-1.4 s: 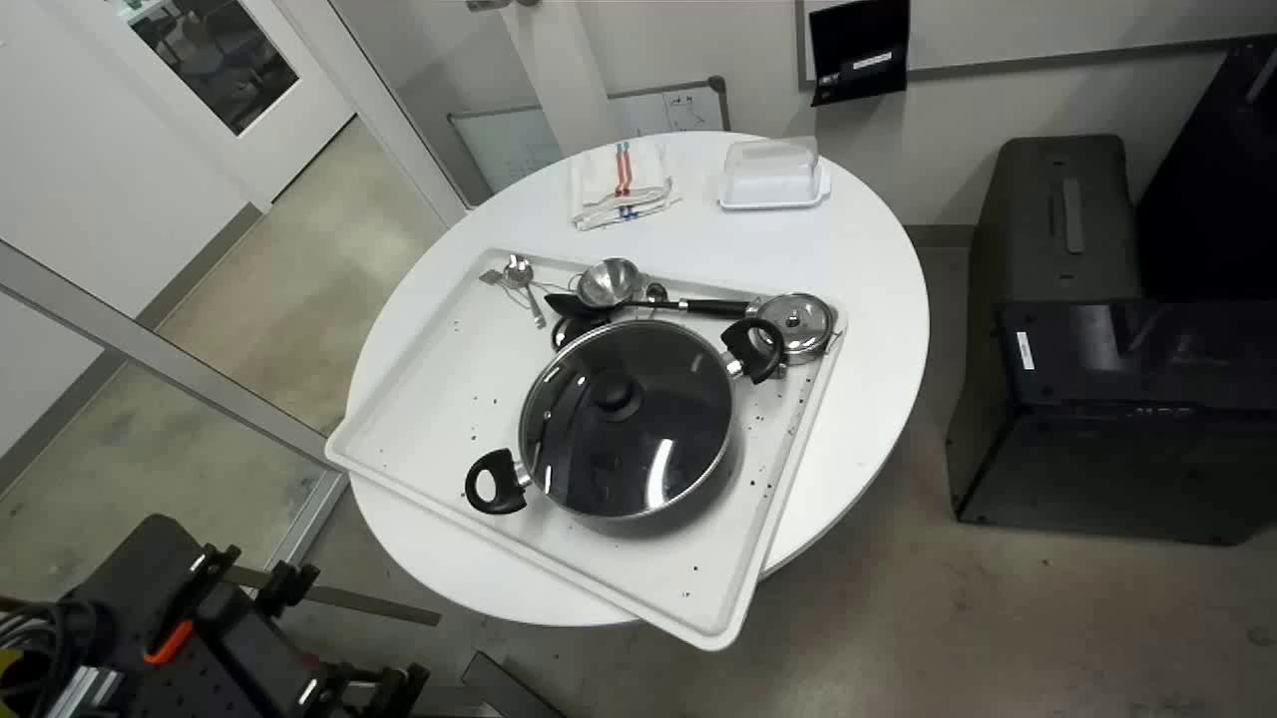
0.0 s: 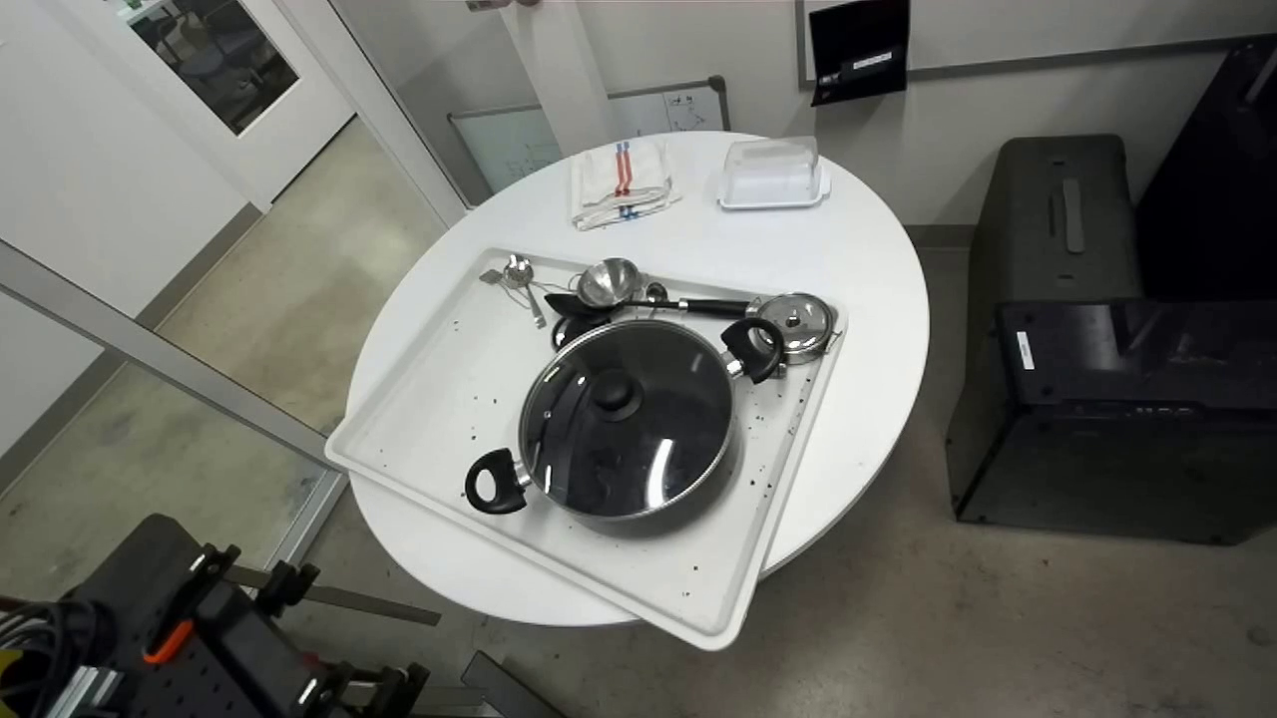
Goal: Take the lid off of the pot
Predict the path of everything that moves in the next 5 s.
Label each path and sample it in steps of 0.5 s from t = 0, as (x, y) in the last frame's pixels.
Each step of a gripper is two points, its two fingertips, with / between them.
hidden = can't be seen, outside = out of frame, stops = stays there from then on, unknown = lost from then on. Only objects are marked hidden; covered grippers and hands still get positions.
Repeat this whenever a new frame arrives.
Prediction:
gripper: outside (165, 57)/(101, 74) (369, 128)/(290, 134) (496, 178)/(417, 180) (573, 241)/(495, 237) (623, 299)/(545, 288) (639, 356)/(563, 340) (640, 391)/(567, 374) (652, 409)/(580, 392) (656, 416)/(585, 399) (654, 406)/(587, 392)

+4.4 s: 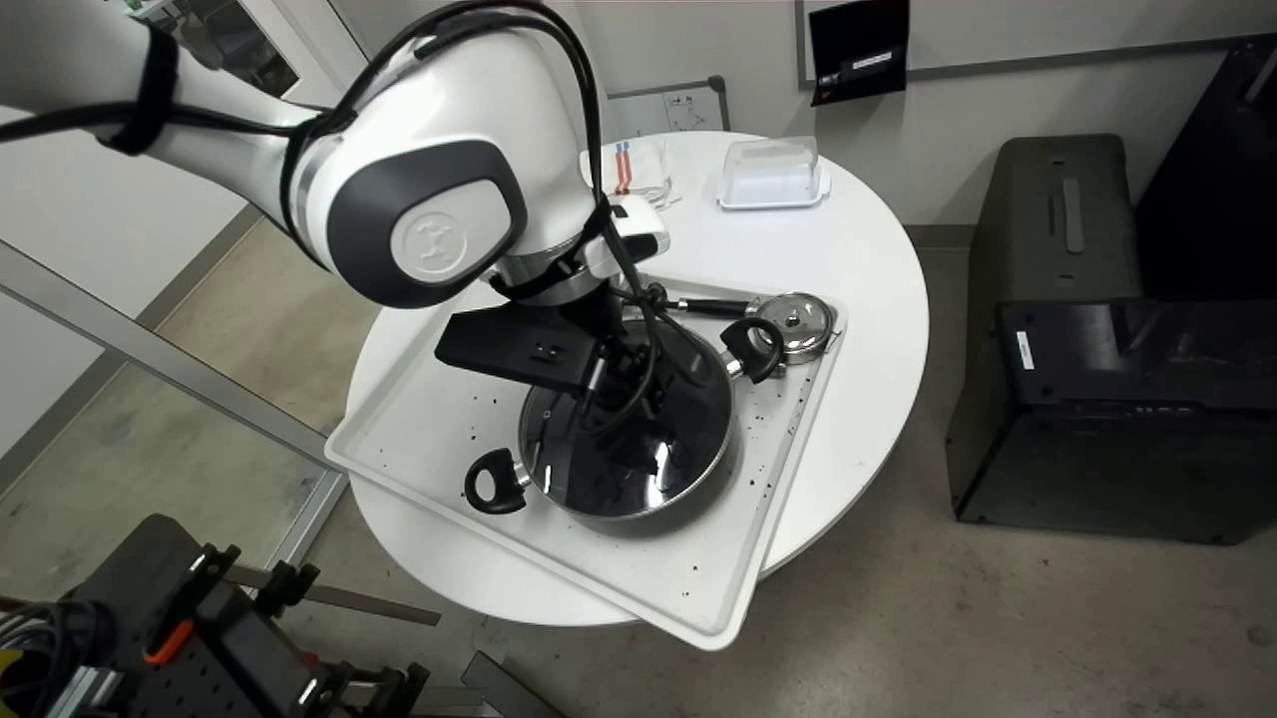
glass pot lid with black knob: (625, 419) (625, 419) (624, 416) (623, 412) (605, 402) (573, 384) (541, 367) (492, 370) (453, 379) (444, 395) (454, 404)
gripper: (655, 415)/(584, 399) (655, 408)/(588, 394) (638, 403)/(600, 395) (637, 402)/(600, 395) (629, 386)/(592, 379) (601, 352)/(563, 347) (554, 342)/(518, 343) (493, 346)/(459, 356) (446, 346)/(416, 362) (435, 364)/(407, 382) (450, 380)/(422, 396)

